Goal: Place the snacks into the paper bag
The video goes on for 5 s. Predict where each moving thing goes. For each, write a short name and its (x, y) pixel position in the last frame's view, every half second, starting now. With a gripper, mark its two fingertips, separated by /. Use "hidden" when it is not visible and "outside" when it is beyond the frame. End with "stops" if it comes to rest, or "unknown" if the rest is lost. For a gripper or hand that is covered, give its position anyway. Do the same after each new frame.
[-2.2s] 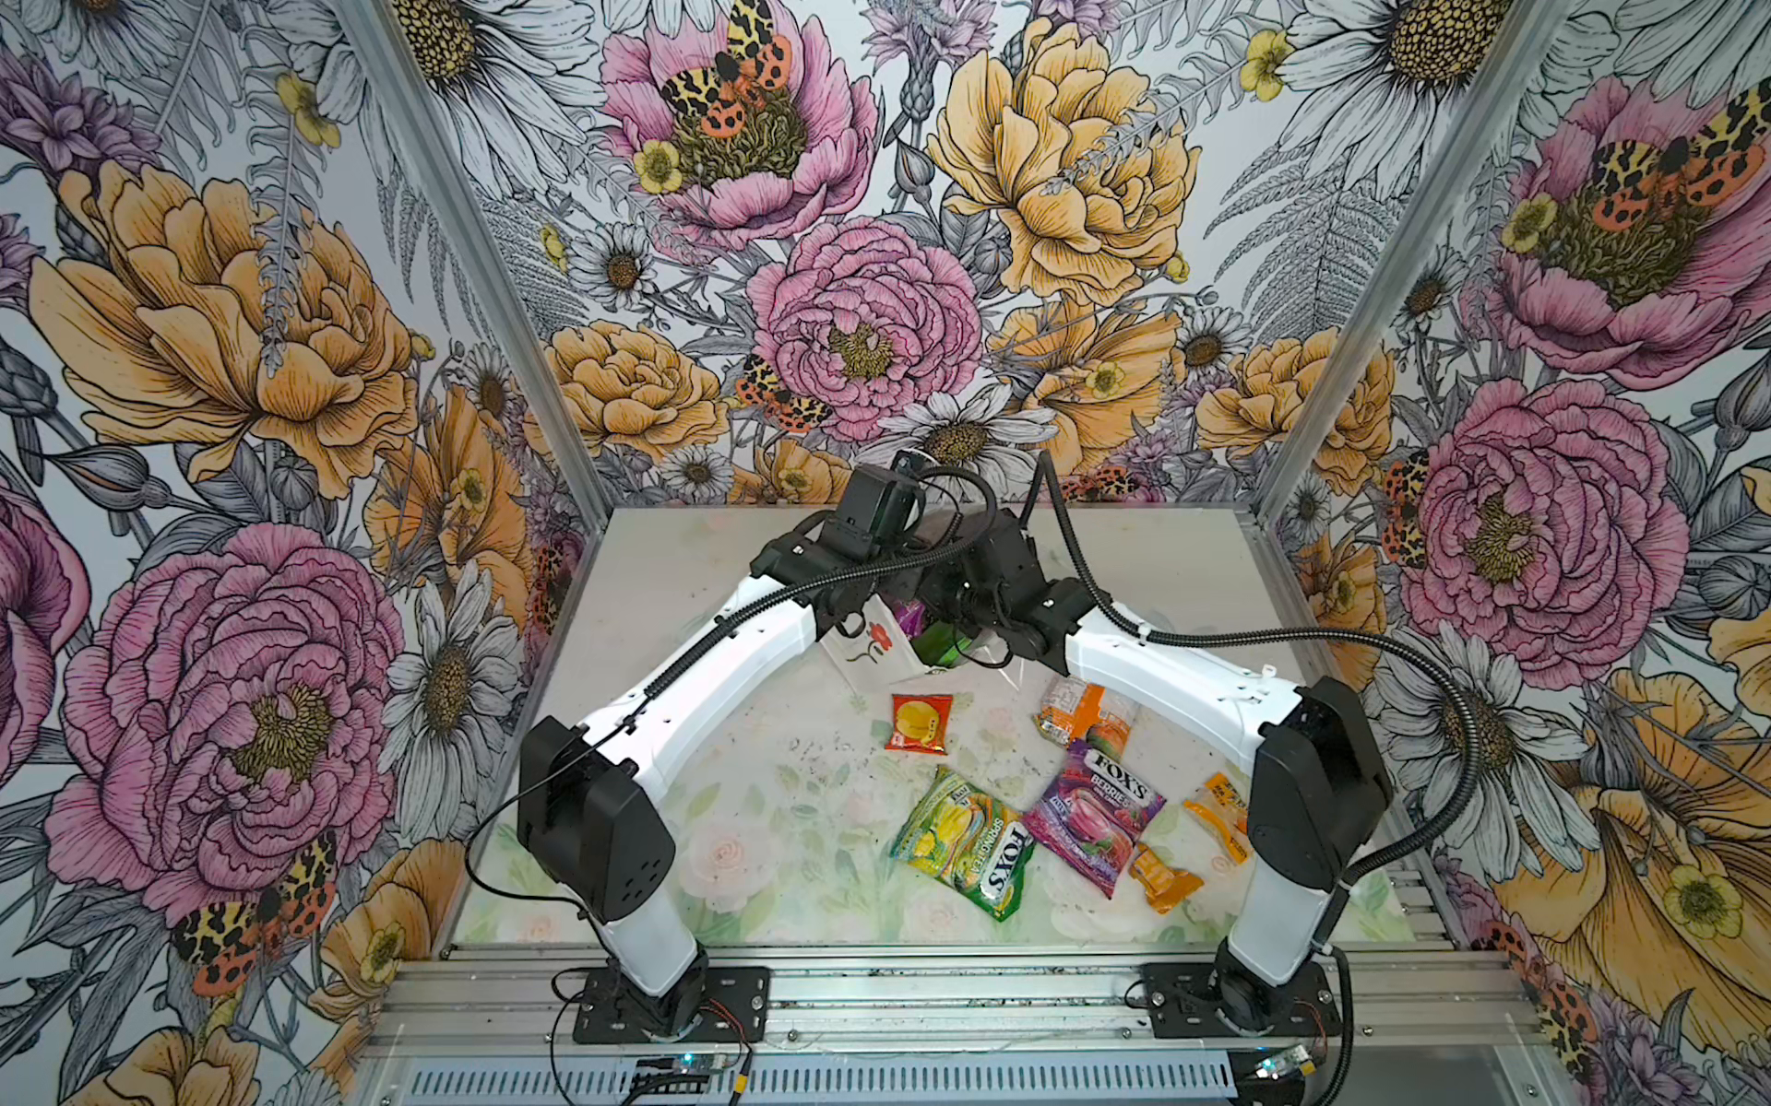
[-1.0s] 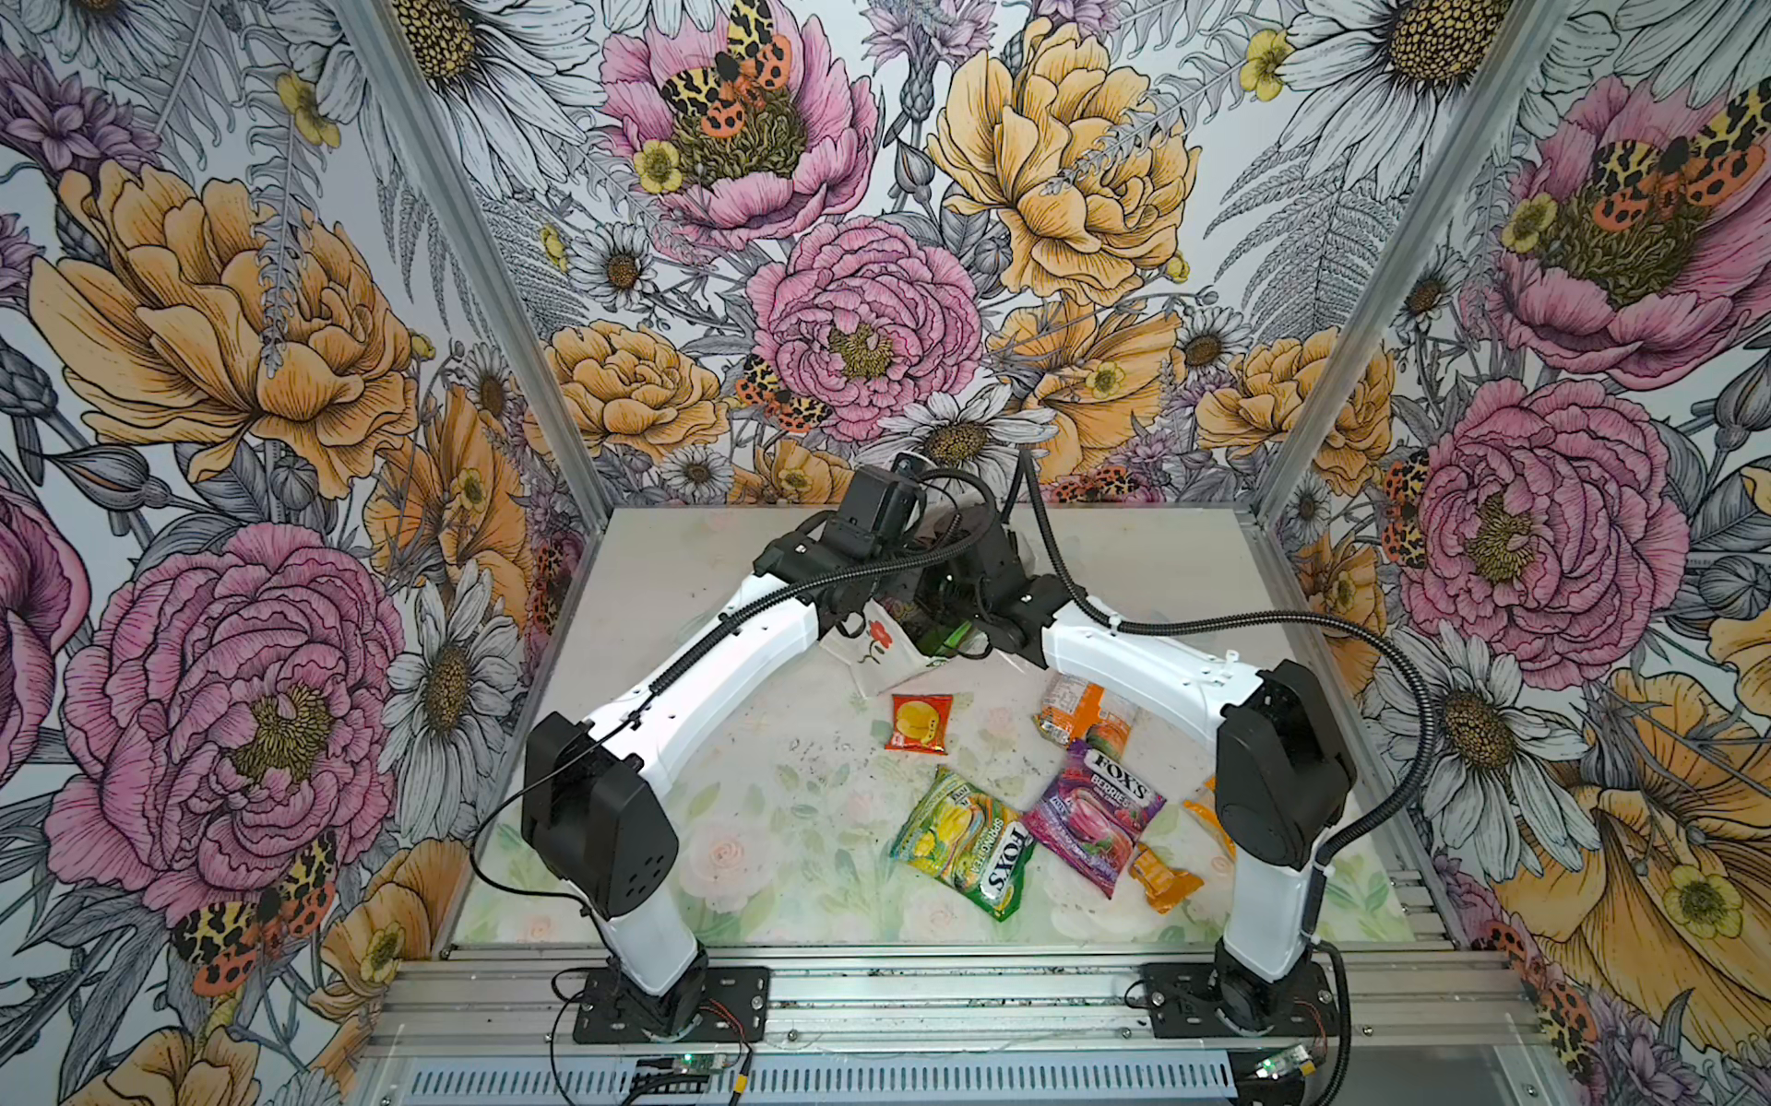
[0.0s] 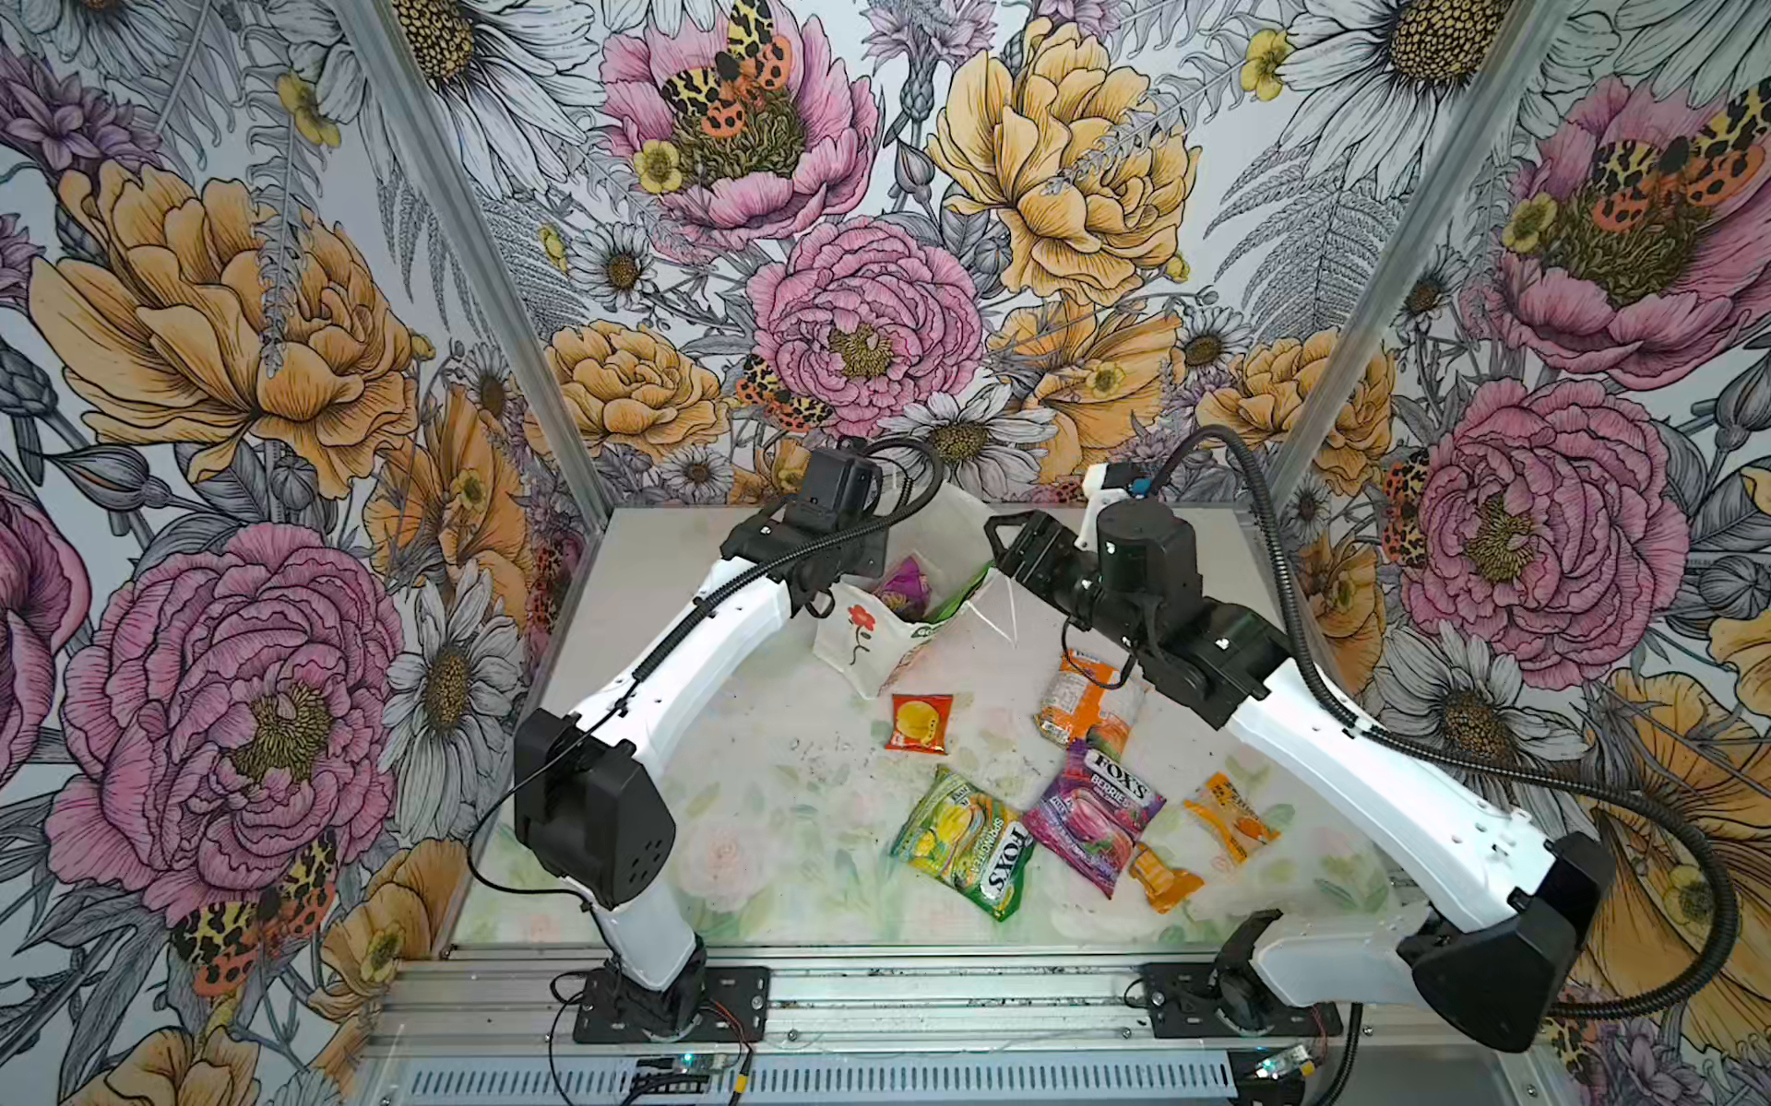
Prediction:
white paper bag with red flower: (910, 594) (905, 586) (883, 581) stops
green and yellow Fox's candy packet: (963, 841) (963, 841) (963, 841) (963, 841) (960, 843) (939, 829) (921, 818) (906, 805) stops
magenta snack packet: (902, 589) (894, 583) (880, 575) (863, 575) stops
robot's left gripper: (857, 535)/(859, 535) (845, 534)/(847, 534) (830, 543)/(831, 543) (813, 549)/(814, 549) stops
robot's right gripper: (988, 524)/(1026, 550) (1044, 622)/(1088, 642) (1042, 703)/(1093, 718) (981, 806)/(1036, 804) (949, 838)/(1005, 837) (903, 814)/(957, 809) (939, 831)/(997, 828) (923, 831)/(981, 824) (930, 790)/(987, 787) (972, 809)/(1026, 826) (955, 797)/(1003, 823)

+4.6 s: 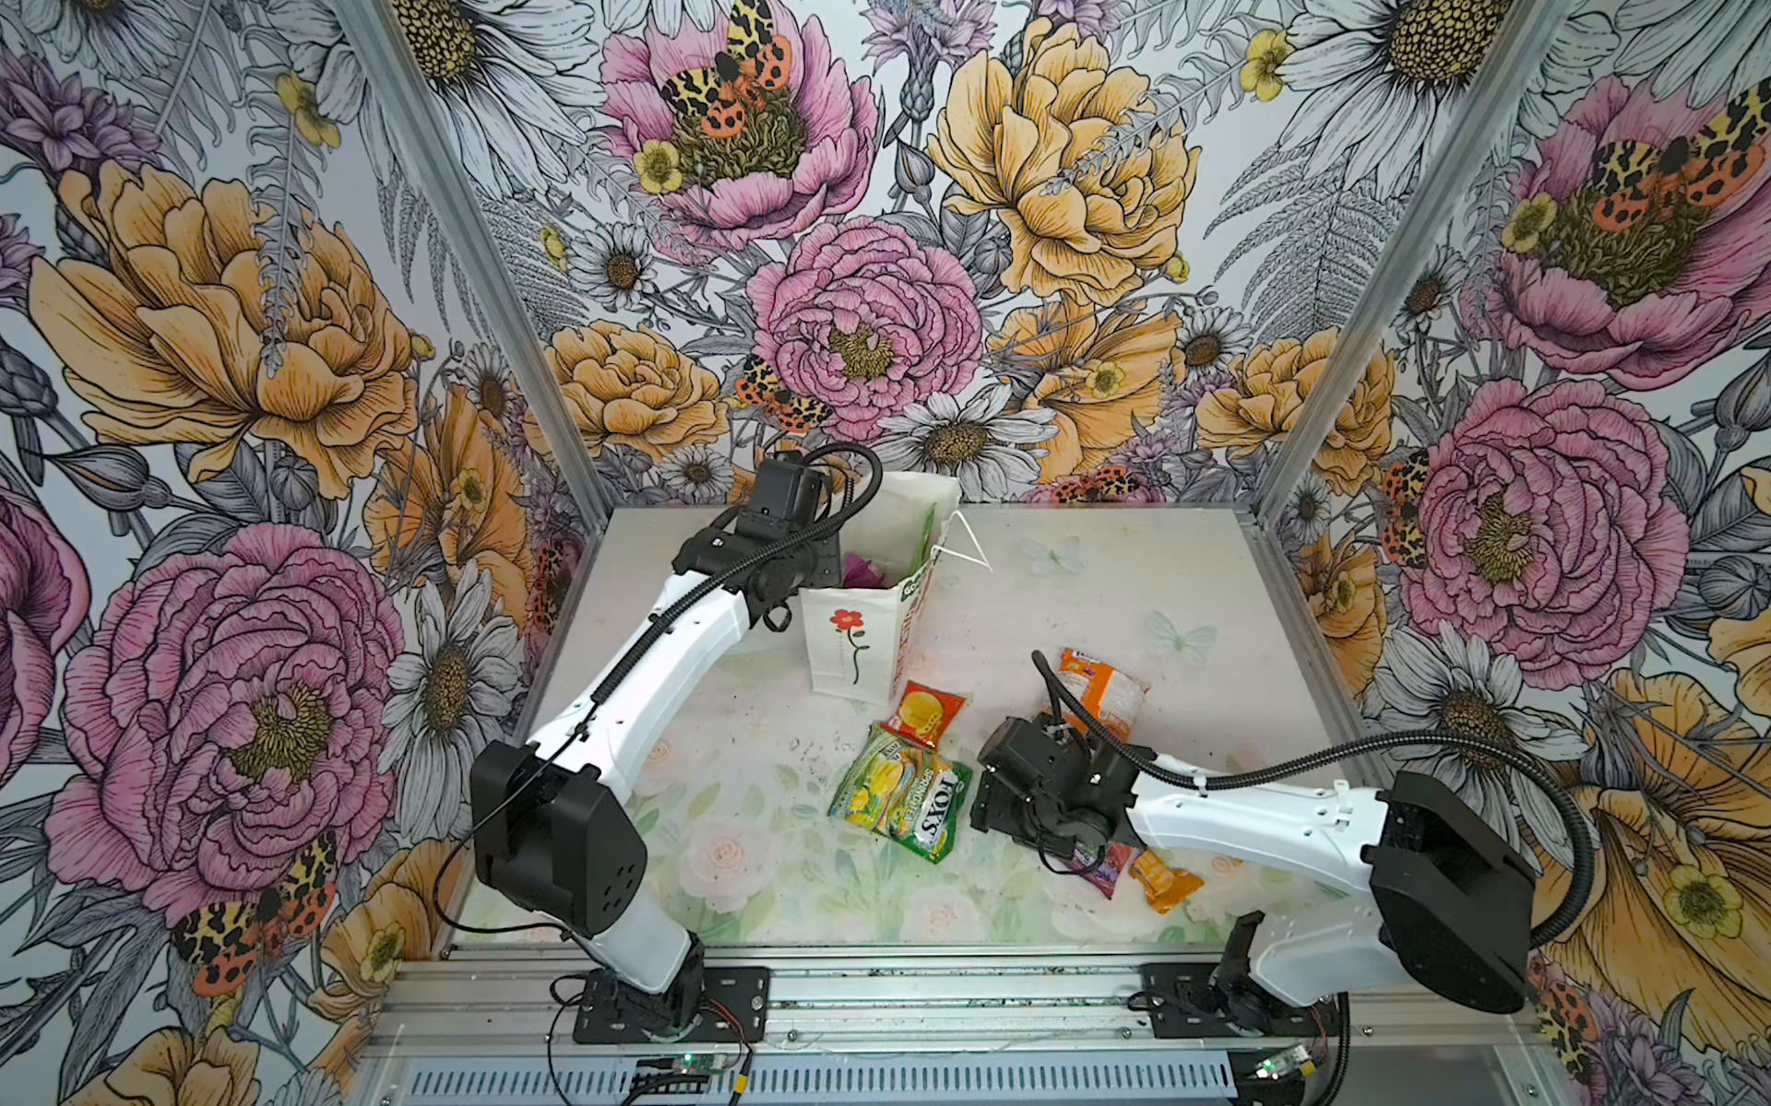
white paper bag with red flower: (877, 581) (877, 581) (877, 581) (869, 583) (866, 583) (870, 583) (878, 583) (893, 595) (907, 611) (906, 620) (905, 628)
green and yellow Fox's candy packet: (902, 794) (902, 794) (902, 794) (917, 781) (952, 765) (1003, 733) (1048, 694) (1086, 639) (1106, 588) (1078, 551) (1038, 525)
small red snack packet: (924, 713) (924, 713) (924, 713) (931, 709) (949, 700) stops
magenta snack packet: (863, 575) (863, 575) (863, 575) (857, 577) (855, 578) (858, 579) (864, 580) (878, 589) (891, 605) (889, 622) (888, 636)
robot's left gripper: (809, 552)/(811, 552) (809, 552)/(811, 552) (809, 552)/(810, 552) (802, 553)/(803, 552) (801, 553)/(803, 553) (805, 554)/(806, 554) (823, 558)/(825, 558) (842, 560)/(844, 561) stops
robot's right gripper: (974, 811)/(1027, 831) (953, 796)/(999, 822) (928, 806)/(953, 819) (948, 799)/(949, 800) (982, 768)/(983, 768) (993, 734)/(994, 734) (1045, 685)/(1047, 685) (1078, 639)/(1079, 640) (1110, 585)/(1111, 586) (1111, 539)/(1112, 539) (1030, 512)/(1031, 512)

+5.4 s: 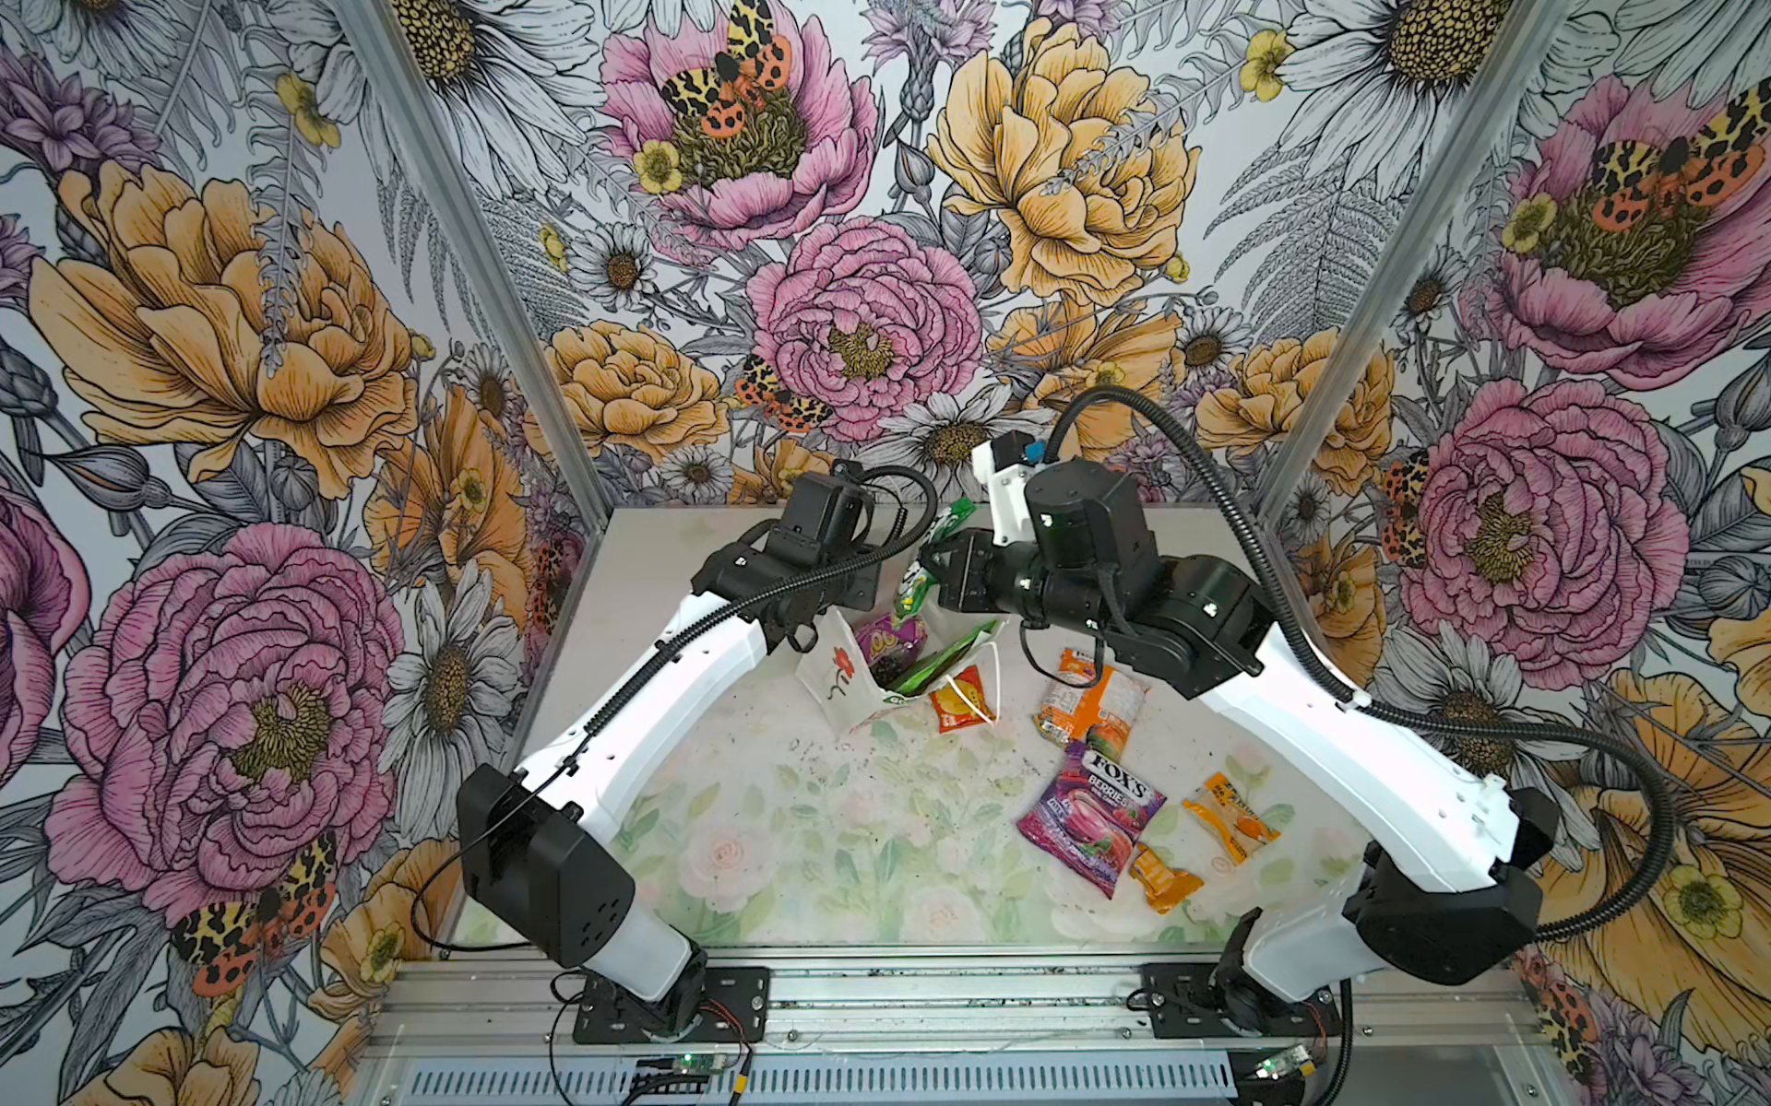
white paper bag with red flower: (905, 628) (888, 628) (875, 625) (869, 623) (866, 622) (864, 618) stops
green and yellow Fox's candy packet: (933, 561) (908, 589) (894, 594) (884, 600) (875, 603) (867, 591) (859, 571) (853, 583) stops
magenta snack packet: (888, 636) (885, 639) (883, 636) hidden hidden hidden (863, 608) stops
robot's left gripper: (851, 562)/(853, 562) (843, 560)/(845, 560) (833, 558)/(834, 558) (821, 556)/(823, 556) stops
robot's right gripper: (925, 551)/(926, 552) (896, 573)/(897, 573) (876, 572)/(878, 573) (864, 581)/(865, 582) (845, 574)/(846, 574) (846, 557)/(847, 557) (843, 535)/(844, 535) (861, 562)/(862, 562) (844, 569)/(882, 578) (883, 517)/(928, 527) (1075, 593)/(1129, 614)

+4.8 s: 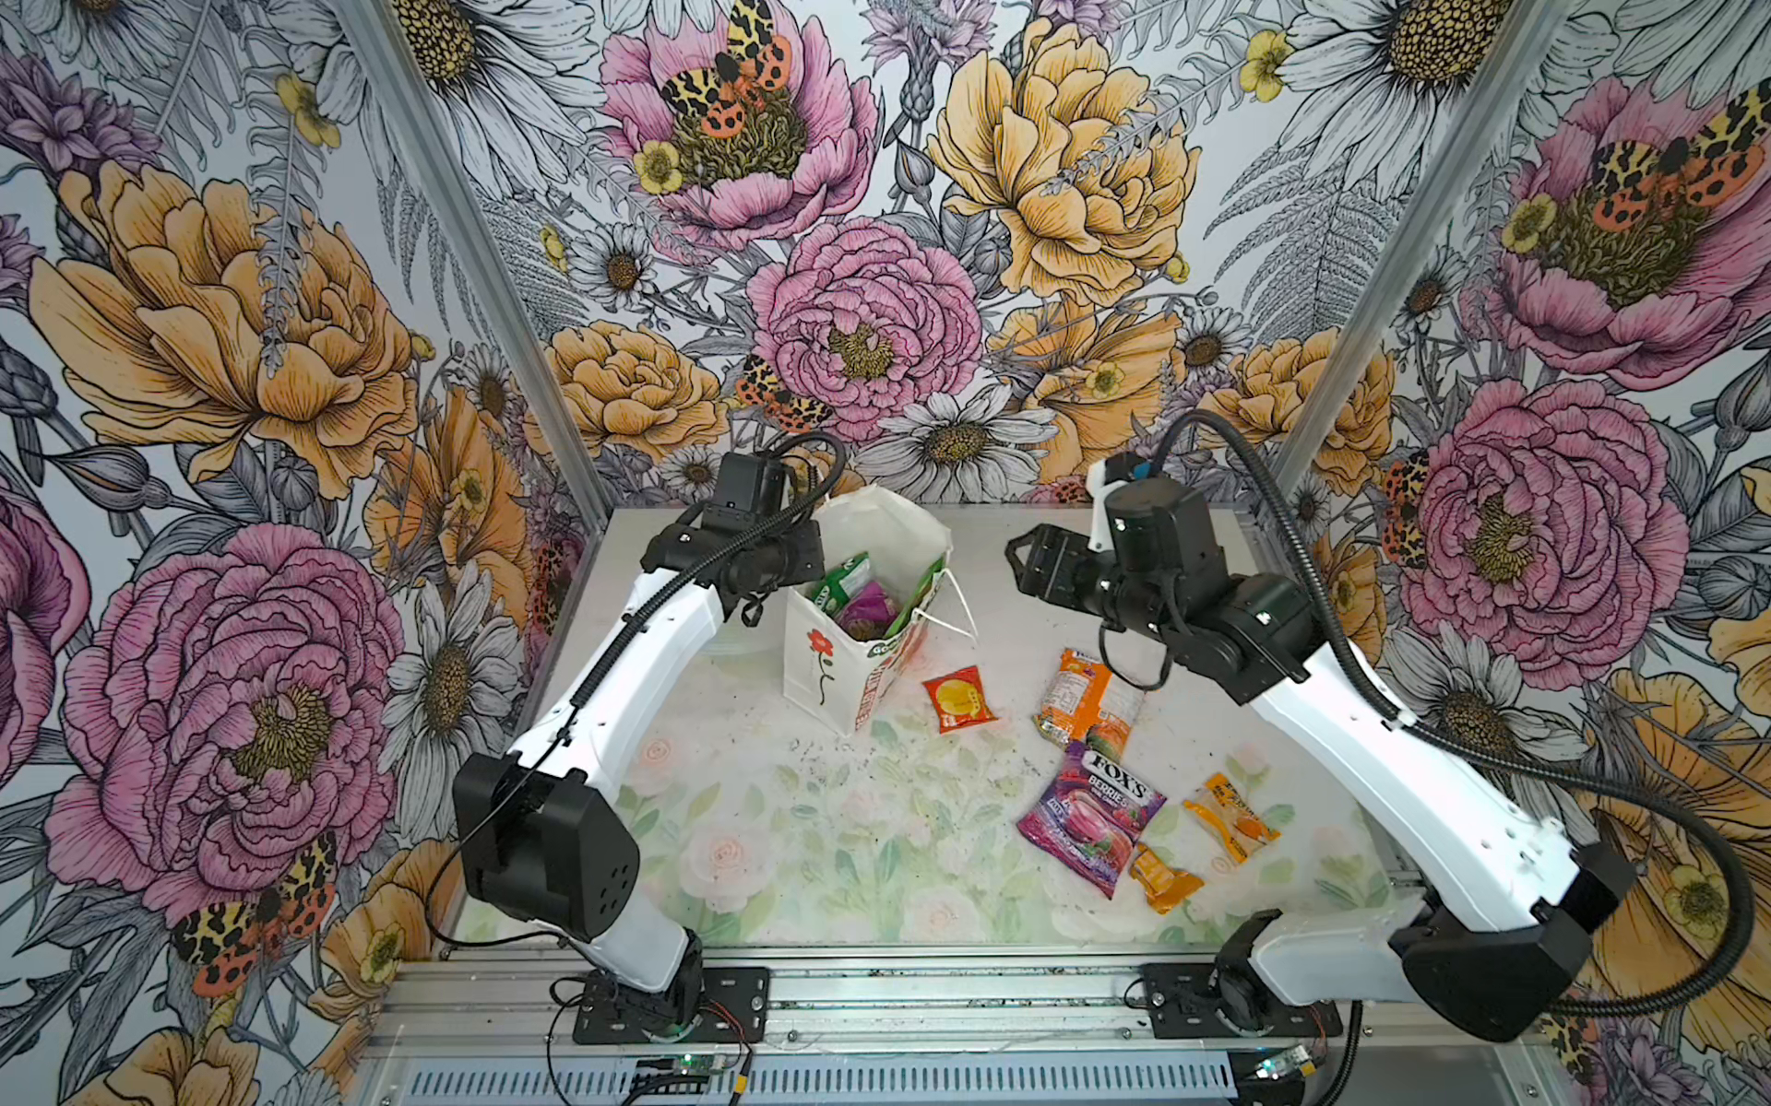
purple Fox's candy packet: (1093, 816) (1093, 816) (1092, 817) (1033, 814) (990, 810) stops
robot's right gripper: (1009, 548)/(1062, 563) (1108, 682)/(1162, 705) (1106, 798)/(1158, 825) (1044, 808)/(1087, 826) (972, 780)/(1015, 785) (973, 734)/(1018, 727) (1008, 763)/(1054, 765) (1043, 786)/(1087, 802) (1034, 806)/(1070, 815) (1039, 809)/(1042, 810) (1039, 802)/(1042, 804)

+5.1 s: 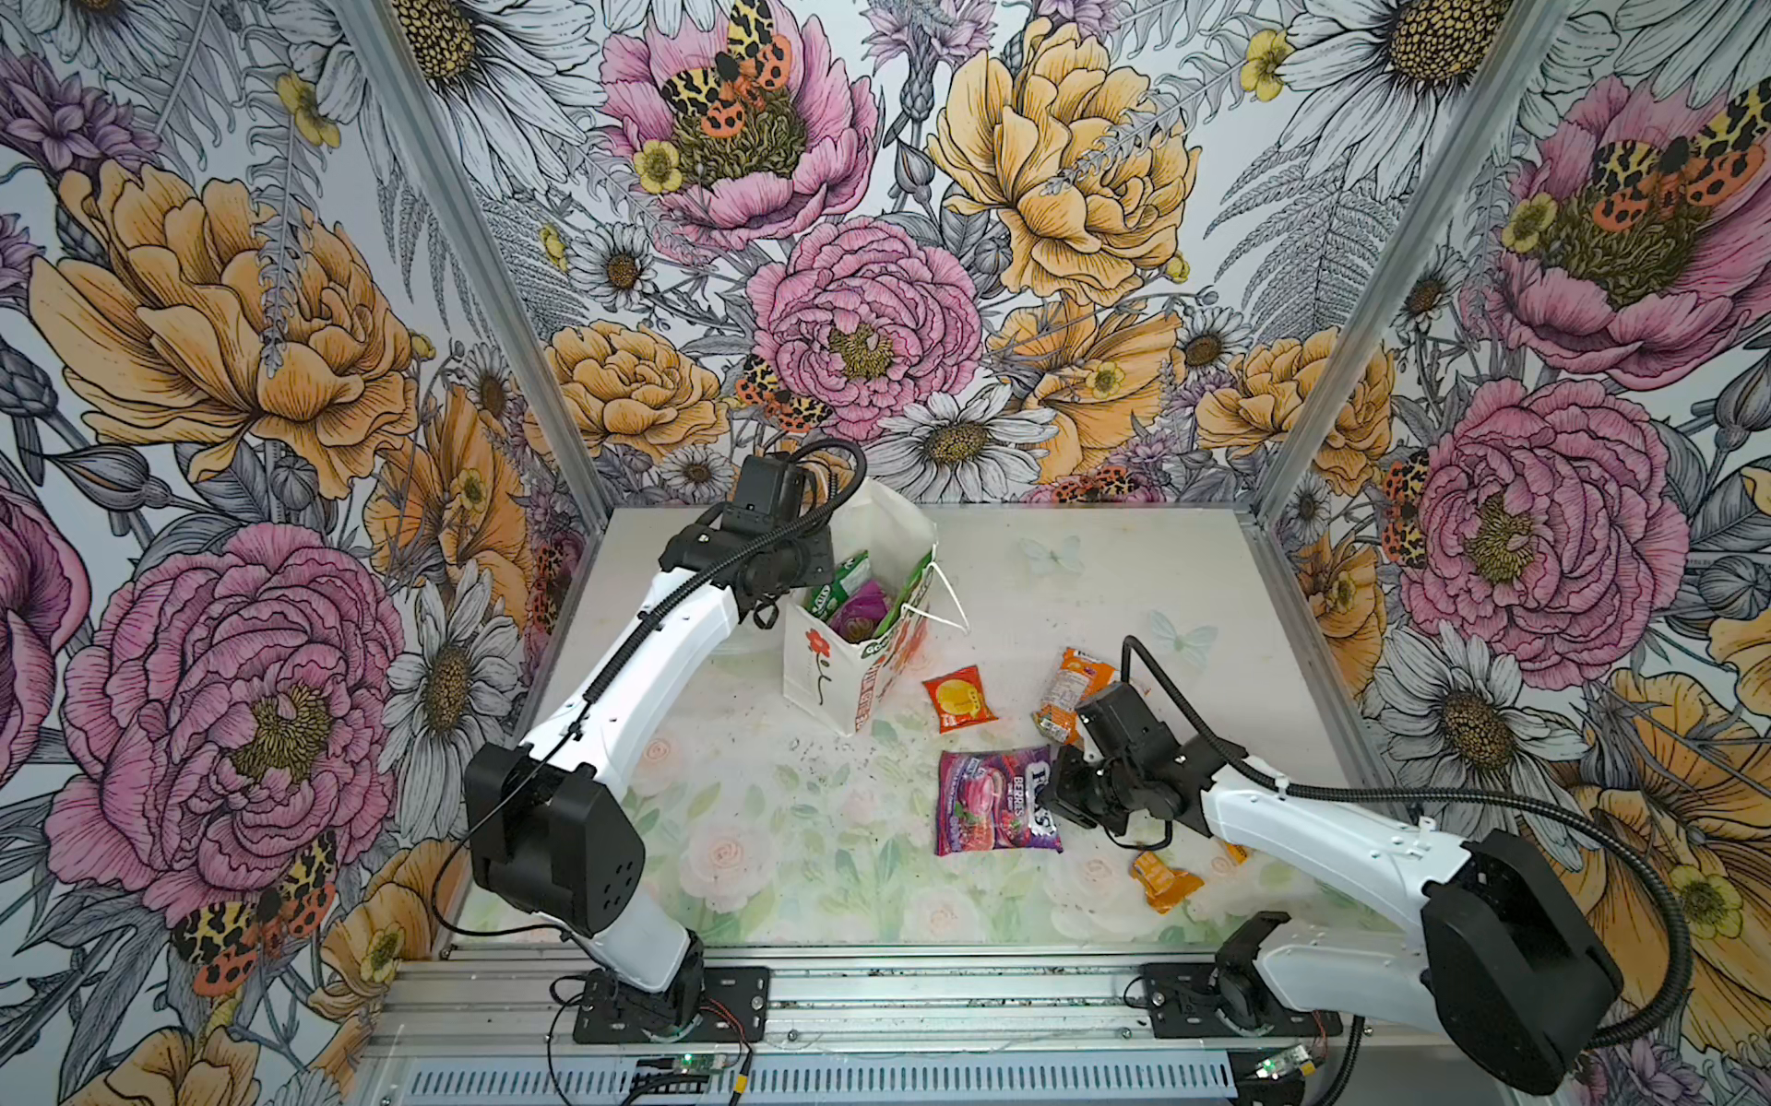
purple Fox's candy packet: (999, 799) (1027, 752) (1029, 683) (1062, 605) (1050, 523) (946, 528) (902, 549) (880, 564) (875, 570) (869, 575) (873, 585)
robot's right gripper: (1040, 799)/(1043, 801) (1037, 741)/(1039, 744) (1046, 676)/(1048, 679) (1073, 603)/(1075, 605) (1066, 510)/(1068, 512) (954, 506)/(957, 508) (900, 543)/(903, 545) (882, 537)/(885, 539) (855, 555)/(858, 557) (832, 565)/(835, 567) (821, 567)/(828, 572)

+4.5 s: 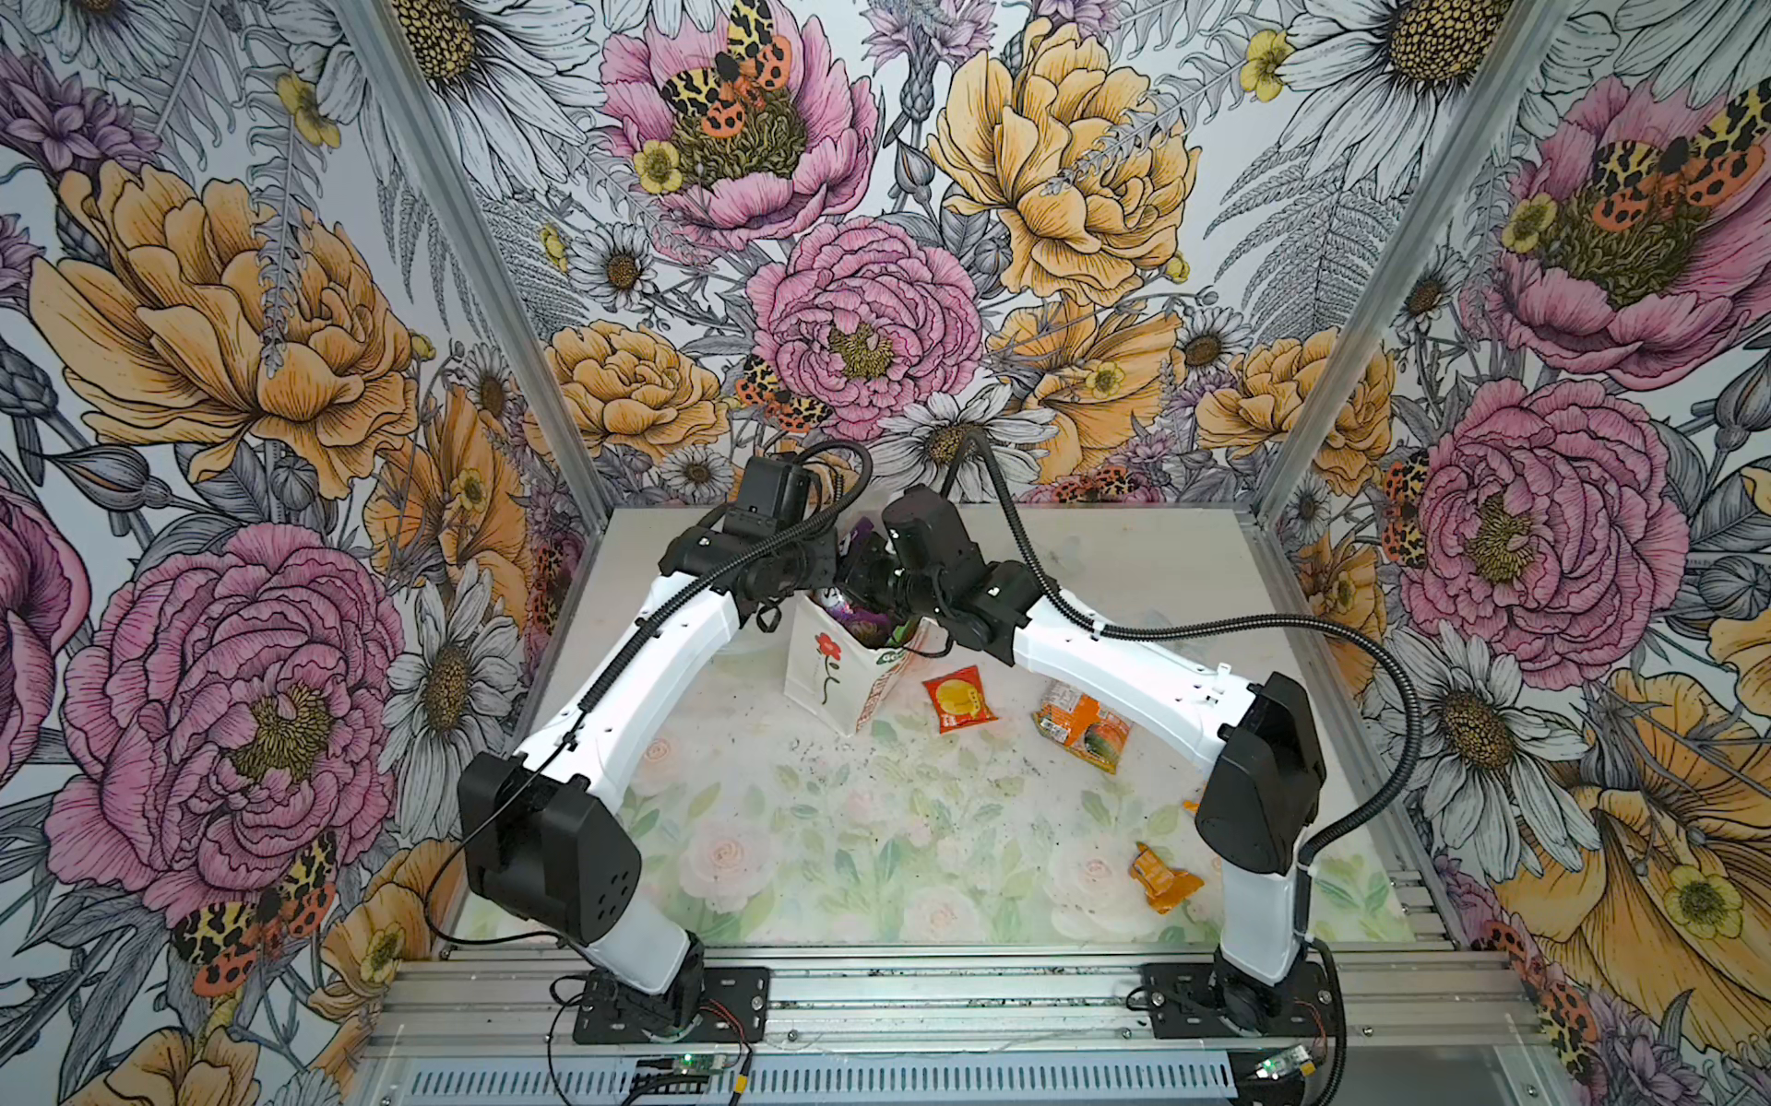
orange and white snack packet: (1090, 711) (1090, 711) (1090, 711) (1090, 711) (1090, 711) (1090, 711) (1090, 711) (1092, 733) (1069, 769) (1027, 774) (1024, 774)
robot's right gripper: (832, 565)/(835, 567) (821, 567)/(828, 572) (828, 567)/(857, 583) (912, 496)/(950, 516) (1067, 585)/(1111, 611) (1063, 660)/(1114, 678) (1091, 647)/(1144, 663) (1104, 707)/(1154, 731) (1081, 755)/(1130, 790) (1015, 749)/(1066, 778) (1026, 705)/(1084, 702)

